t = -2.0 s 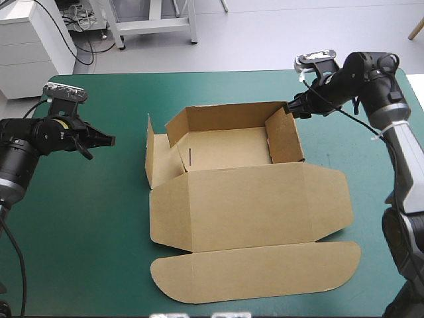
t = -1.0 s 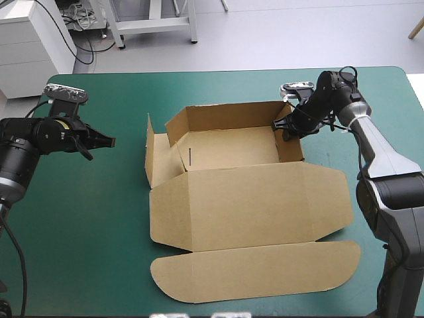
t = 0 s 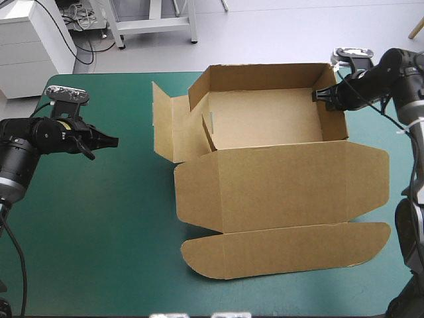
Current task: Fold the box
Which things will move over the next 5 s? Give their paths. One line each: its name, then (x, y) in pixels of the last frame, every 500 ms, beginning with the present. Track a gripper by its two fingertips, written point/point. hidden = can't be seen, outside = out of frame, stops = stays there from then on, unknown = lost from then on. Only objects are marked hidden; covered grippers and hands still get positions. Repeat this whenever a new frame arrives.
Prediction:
brown cardboard box: (272, 170) (272, 180) (263, 174) (268, 176) (265, 184) (250, 196) (229, 206) (215, 210) (206, 214) (205, 215) (207, 217)
left gripper: (117, 140)/(117, 145) (121, 124)/(129, 133) (133, 129)/(136, 137) (169, 121)/(170, 126) (178, 121)/(178, 126) (182, 125)/(182, 130) (172, 140)/(172, 145) (156, 155)/(153, 159) (140, 166)/(134, 168) (137, 169)/(131, 170) (144, 166)/(138, 167)
right gripper: (327, 109)/(333, 108) (335, 115)/(341, 114) (334, 109)/(340, 109) (329, 113)/(335, 113) (320, 118)/(326, 118) (296, 122)/(302, 122) (267, 126)/(274, 126) (252, 130)/(258, 130) (241, 135)/(247, 135) (242, 136)/(248, 136) (252, 142)/(257, 142)

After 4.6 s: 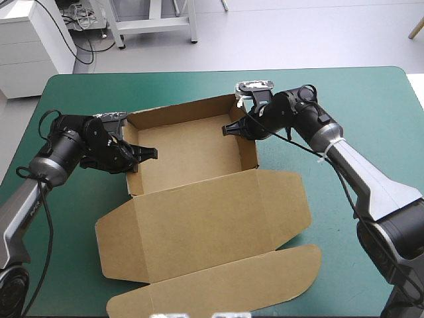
brown cardboard box: (205, 215) (208, 217) (210, 221) (210, 227) (210, 226) (210, 225) (210, 225) (210, 225) (210, 225) (215, 224) (245, 217)
left gripper: (137, 169)/(131, 170) (145, 166)/(140, 166) (153, 164)/(148, 164) (158, 171)/(153, 170) (160, 171)/(153, 170) (166, 164)/(152, 162) (173, 103)/(166, 117) (133, 81)/(154, 99) (110, 133)/(132, 154) (99, 207)/(113, 235) (96, 252)/(107, 287)
right gripper: (242, 136)/(248, 136) (253, 143)/(259, 143) (263, 151)/(268, 151) (264, 163)/(270, 162) (264, 163)/(271, 162) (266, 160)/(282, 158) (267, 126)/(287, 126) (273, 125)/(293, 125) (268, 146)/(287, 145) (265, 158)/(278, 157) (294, 148)/(300, 148)

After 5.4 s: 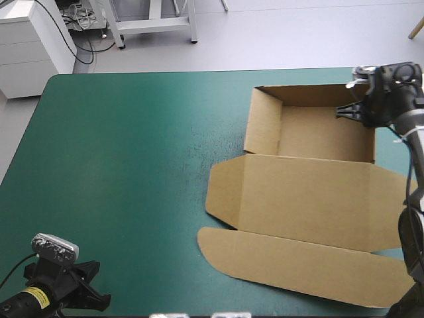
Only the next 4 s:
brown cardboard box: (313, 195) (363, 195) (370, 195) (374, 199) stops
left gripper: (99, 264)/(109, 301) (100, 266)/(111, 302) (100, 266)/(111, 302) (100, 266)/(111, 302) (101, 264)/(111, 301) (101, 263)/(112, 300) (102, 255)/(113, 295) (104, 248)/(114, 291) (106, 247)/(115, 290)
right gripper: (367, 128)/(374, 128) outside outside outside (420, 121)/(423, 121) (376, 171)/(398, 165) (347, 237)/(368, 217) (332, 282)/(350, 251) (331, 286)/(348, 252)

